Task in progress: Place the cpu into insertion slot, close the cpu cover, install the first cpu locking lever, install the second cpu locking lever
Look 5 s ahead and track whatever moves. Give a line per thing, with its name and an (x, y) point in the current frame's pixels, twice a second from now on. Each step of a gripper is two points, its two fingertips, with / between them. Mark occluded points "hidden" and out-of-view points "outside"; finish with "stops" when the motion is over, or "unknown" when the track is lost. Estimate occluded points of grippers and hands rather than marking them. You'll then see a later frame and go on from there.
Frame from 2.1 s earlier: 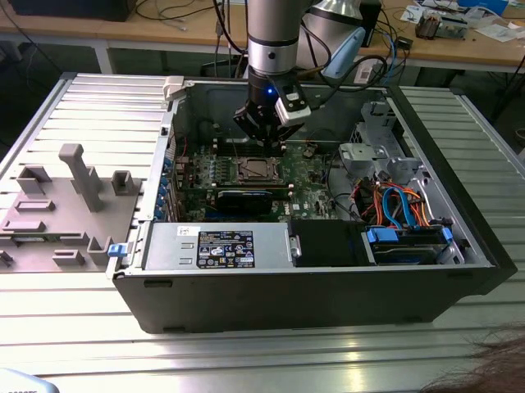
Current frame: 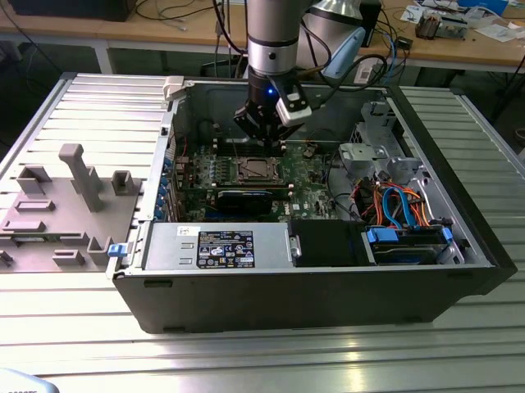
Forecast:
gripper: (267, 154)/(266, 154) (266, 153)/(266, 153) (263, 153)/(263, 153) (263, 153)/(263, 153) (263, 152)/(263, 152) (263, 152)/(263, 152) (261, 152)/(260, 152) (255, 152)/(255, 151) (247, 151)/(246, 151) (246, 151)/(246, 151) (246, 147)/(246, 147)

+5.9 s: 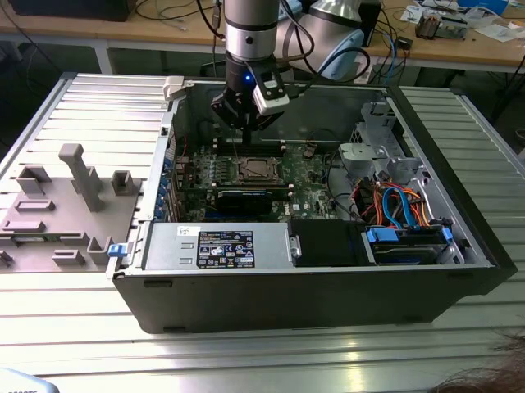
gripper: (246, 144)/(246, 144) (246, 144)/(245, 144) (243, 144)/(243, 144) (240, 144)/(239, 144) (237, 144)/(236, 144) (234, 144)/(234, 144) (231, 144)/(231, 144) (227, 144)/(227, 144) (225, 137)/(224, 137) (229, 137)/(229, 137) (230, 137)/(230, 137)

